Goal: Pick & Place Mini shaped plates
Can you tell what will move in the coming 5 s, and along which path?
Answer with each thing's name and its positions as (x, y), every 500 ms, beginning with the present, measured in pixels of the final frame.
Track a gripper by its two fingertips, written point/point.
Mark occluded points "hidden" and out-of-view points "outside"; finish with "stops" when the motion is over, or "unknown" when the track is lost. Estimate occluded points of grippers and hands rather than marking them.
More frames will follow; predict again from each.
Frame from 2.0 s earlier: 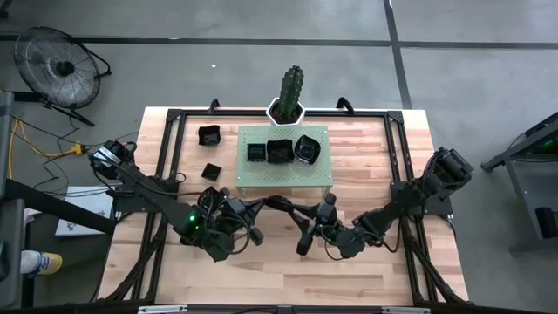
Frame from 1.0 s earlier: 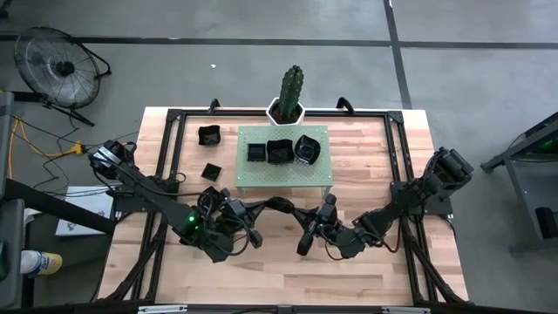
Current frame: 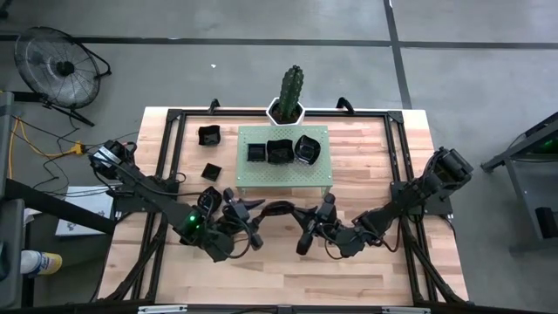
black rounded mini plate: (278, 208) (279, 205) (276, 194) (284, 173) (285, 160) (292, 145) (306, 139) (312, 137) (308, 135) (304, 135) (306, 140)
robot's left gripper: (266, 200)/(271, 208) (263, 196)/(269, 209) (245, 188)/(250, 202) (230, 180)/(234, 195) (218, 171)/(222, 186) (219, 176)/(220, 191) (212, 187)/(211, 202) (200, 190)/(195, 205) (200, 191)/(194, 206) (200, 196)/(194, 210) (201, 196)/(195, 211)
robot's right gripper: (288, 210)/(288, 210) (289, 206)/(289, 206) (286, 195)/(286, 195) (294, 175)/(294, 175) (295, 163)/(295, 163) (295, 153)/(295, 153) (320, 146)/(320, 146) (321, 139)/(321, 139) (319, 135)/(319, 135) stops

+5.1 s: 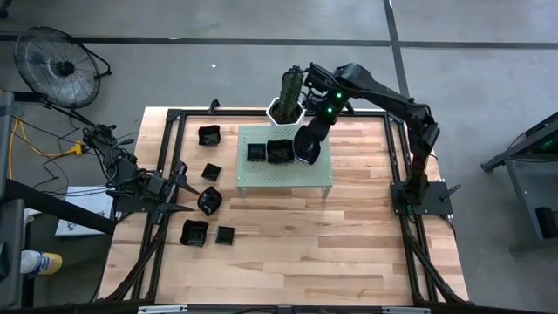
robot's left gripper: (201, 196)/(195, 210) (201, 196)/(195, 210) (201, 196)/(195, 210) (201, 196)/(195, 210) (201, 196)/(195, 210) (202, 194)/(197, 208) (203, 193)/(198, 207) (207, 194)/(204, 207) (209, 202)/(210, 212) (201, 215)/(205, 224) (181, 220)/(187, 230)
robot's right gripper: (315, 134)/(315, 134) (315, 137)/(315, 137) (316, 138)/(317, 138) (316, 139)/(318, 137) (314, 141)/(320, 136) (321, 140)/(328, 135) (323, 155)/(330, 146) (322, 177)/(329, 167) (327, 198)/(334, 187) (324, 229)/(331, 219) (324, 236)/(331, 226)

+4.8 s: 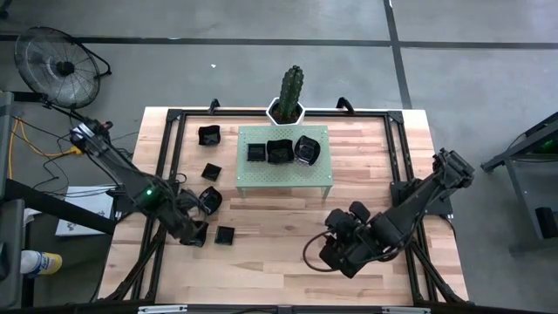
black wavy mini plate: (194, 233) (194, 233) (194, 233) (194, 233) (194, 233) (195, 233) (195, 233) (196, 233) (196, 233) (196, 232) (215, 216)
robot's left gripper: (185, 216)/(191, 225) (176, 225)/(184, 233) (181, 227)/(188, 235) (186, 229)/(190, 240) (194, 244)/(189, 256) (195, 238)/(190, 250) (195, 238)/(192, 246) (195, 239)/(193, 246) (194, 241)/(193, 244) (191, 243)/(191, 243) (203, 233)/(203, 233)
robot's right gripper: (325, 235)/(331, 225) (325, 237)/(331, 227) (324, 239)/(331, 228) (327, 243)/(332, 232) (328, 244)/(333, 233) (327, 244)/(333, 233) (327, 244)/(332, 233) (326, 242)/(332, 232) (326, 242)/(332, 232) (326, 243)/(332, 232) (333, 245)/(339, 234)

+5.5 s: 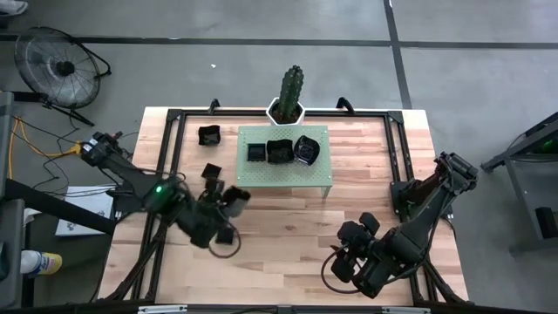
black wavy mini plate: (235, 201) (256, 186) (267, 166) (272, 160) (277, 154) stops
robot's left gripper: (227, 213)/(227, 213) (247, 200)/(247, 200) (254, 169)/(254, 169) (260, 154)/(260, 154) (268, 151)/(268, 151) (270, 151)/(270, 151) (269, 149)/(269, 149) (270, 149)/(269, 149) (271, 148)/(267, 150) (268, 142)/(263, 144) (256, 141)/(251, 144)
robot's right gripper: (332, 245)/(338, 235) (331, 244)/(338, 234) (326, 241)/(333, 232) (321, 233)/(330, 225) stops

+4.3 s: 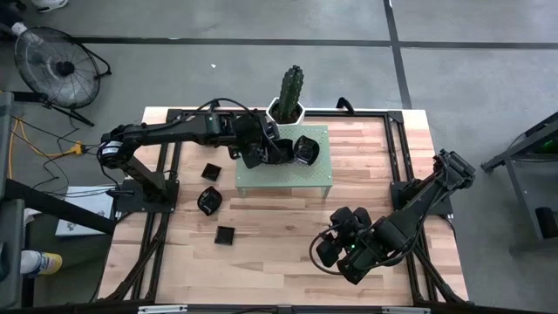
robot's left gripper: (270, 143)/(265, 145) (262, 137)/(257, 140) (235, 157)/(231, 162) (223, 191)/(219, 196) (215, 225)/(211, 231) (218, 246)/(216, 252) (223, 239)/(221, 245) stops

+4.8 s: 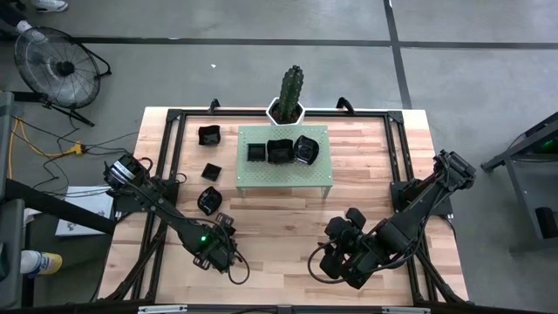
small black square plate: (225, 235) (225, 235) (224, 234) (234, 227) (243, 215) (244, 180) (249, 151) (253, 140) (254, 142) (255, 146) (255, 148)
robot's left gripper: (223, 237)/(220, 242) (221, 239)/(221, 240) (220, 240)/(220, 240) (227, 240)/(227, 240) (233, 222)/(233, 222) (235, 186)/(235, 186) (242, 158)/(242, 158) (242, 149)/(242, 149) (246, 150)/(246, 150) stops

